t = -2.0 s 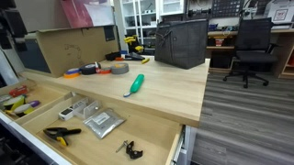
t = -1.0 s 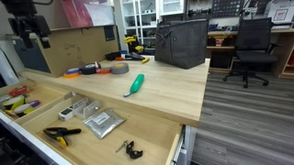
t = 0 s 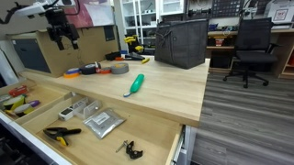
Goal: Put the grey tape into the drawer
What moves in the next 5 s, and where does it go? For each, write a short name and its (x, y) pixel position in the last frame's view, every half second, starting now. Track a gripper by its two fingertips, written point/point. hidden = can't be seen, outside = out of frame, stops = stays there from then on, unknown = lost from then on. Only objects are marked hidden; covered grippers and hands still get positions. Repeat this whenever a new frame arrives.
gripper: (76, 49)/(63, 50) (83, 46)/(71, 47) (93, 45)/(82, 46) (100, 50)/(91, 50) (106, 53)/(97, 53) (107, 54)/(98, 53) (108, 58)/(101, 58) (115, 59)/(110, 58) (120, 64)/(118, 62) (119, 64)/(119, 62) (118, 65)/(118, 63)

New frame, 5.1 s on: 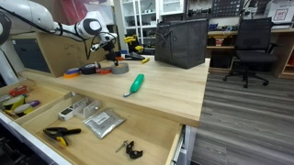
grey tape roll: (120, 69) (120, 69) (120, 69) (118, 67) (115, 61) (113, 52) (106, 52) (97, 52) (83, 54) (63, 56) (43, 57)
gripper: (118, 66)/(117, 63) (118, 67)/(117, 64) (122, 70)/(121, 68) (120, 69)/(119, 68) (119, 61)/(118, 60) (117, 50)/(115, 50) (111, 49)/(110, 49) (104, 49)/(102, 49) (92, 52)/(91, 53) (67, 56)/(66, 57) (46, 55)/(44, 56)

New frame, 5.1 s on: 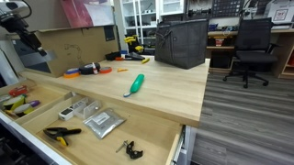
grey tape roll: (40, 58) (33, 55) (25, 53) (20, 52) (20, 53) (20, 53) (23, 61) (28, 73) (27, 80) (27, 86) (28, 90)
gripper: (45, 55)/(43, 55) (36, 54)/(32, 55) (30, 52)/(26, 52) (28, 52)/(25, 52) (28, 52)/(25, 52) (28, 52)/(25, 52) (32, 59)/(29, 59) (37, 74)/(33, 73) (30, 81)/(26, 80) (34, 86)/(30, 86) (35, 89)/(31, 89)

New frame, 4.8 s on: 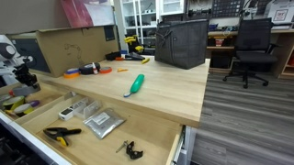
grey tape roll: (27, 90) (30, 91) (31, 91) (24, 93) (17, 93) (11, 90) (14, 88) (25, 86) (27, 90) (30, 92) (35, 93)
gripper: (36, 88)/(32, 88) (37, 90)/(33, 90) (42, 89)/(38, 90) (37, 92)/(33, 92) (26, 94)/(22, 93) (17, 92)/(13, 91) (25, 88)/(22, 87) (34, 87)/(31, 86) (35, 89)/(32, 88) (37, 92)/(34, 91) (42, 91)/(39, 90)

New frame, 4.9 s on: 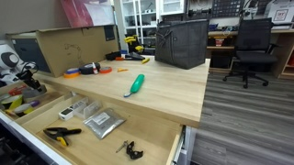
grey tape roll: (34, 92) (37, 95) (38, 95) (39, 95) (39, 95) (39, 95) (39, 95) (36, 94) (33, 93) (32, 90) (32, 89)
purple tape roll: (34, 104) (34, 104) (34, 104) (34, 104) (34, 104) (34, 104) (33, 103) (32, 101) (31, 100) (33, 97) (34, 96)
gripper: (41, 91)/(38, 90) (43, 90)/(40, 90) (36, 87)/(28, 87) (26, 88)/(18, 86) (28, 97)/(21, 96) (39, 98)/(36, 98) (42, 97)/(42, 97) (45, 96)/(45, 96) (40, 92)/(40, 92) (31, 92)/(31, 92) (28, 93)/(28, 93)

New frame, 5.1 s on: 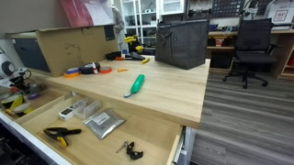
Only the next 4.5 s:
gripper: (28, 93)/(28, 93) (20, 91)/(20, 91) (1, 92)/(1, 92) outside (15, 87)/(15, 87) (23, 81)/(23, 81) (11, 75)/(10, 75) (7, 66)/(7, 66) (21, 55)/(20, 55) (27, 44)/(26, 44)

